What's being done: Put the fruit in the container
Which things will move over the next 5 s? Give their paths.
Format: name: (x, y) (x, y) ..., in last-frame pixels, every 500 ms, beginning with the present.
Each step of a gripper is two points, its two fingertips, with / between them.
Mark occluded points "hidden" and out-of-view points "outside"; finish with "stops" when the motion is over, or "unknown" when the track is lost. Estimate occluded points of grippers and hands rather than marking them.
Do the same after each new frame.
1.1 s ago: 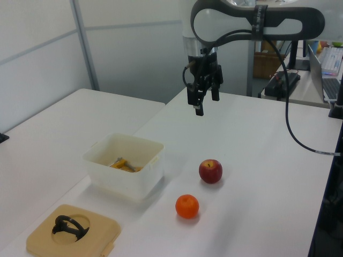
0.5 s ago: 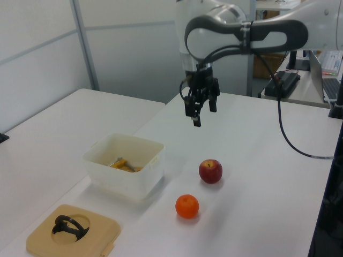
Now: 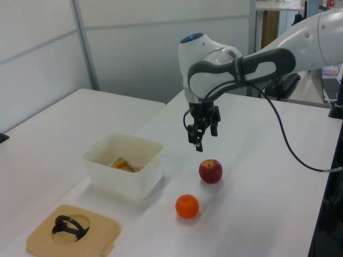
red apple: (211, 171) (211, 171) (210, 172) (198, 157) (167, 129) (141, 144) (145, 162) stops
orange: (187, 207) (187, 207) (187, 207) (187, 207) (187, 207) (187, 207) (187, 207) (187, 207) (187, 207) (177, 179) (162, 140)
gripper: (214, 137)/(200, 150) (216, 151)/(204, 166) (218, 163)/(207, 179) (208, 150)/(197, 164) (175, 118)/(163, 131) (152, 135)/(135, 147) (175, 145)/(162, 161) (194, 182)/(186, 201) (194, 199)/(187, 218) (188, 190)/(181, 205) (170, 137)/(160, 150)

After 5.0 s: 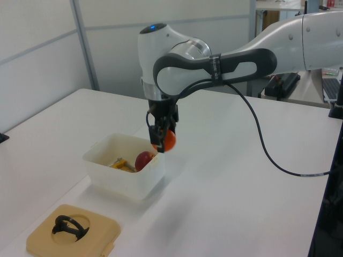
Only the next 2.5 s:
orange: (163, 140) (141, 148) (129, 178) stops
gripper: (173, 139)/(163, 152) (149, 145)/(137, 157) (151, 139)/(135, 153) (184, 124)/(167, 140) (206, 119)/(190, 134) (209, 108)/(191, 122)

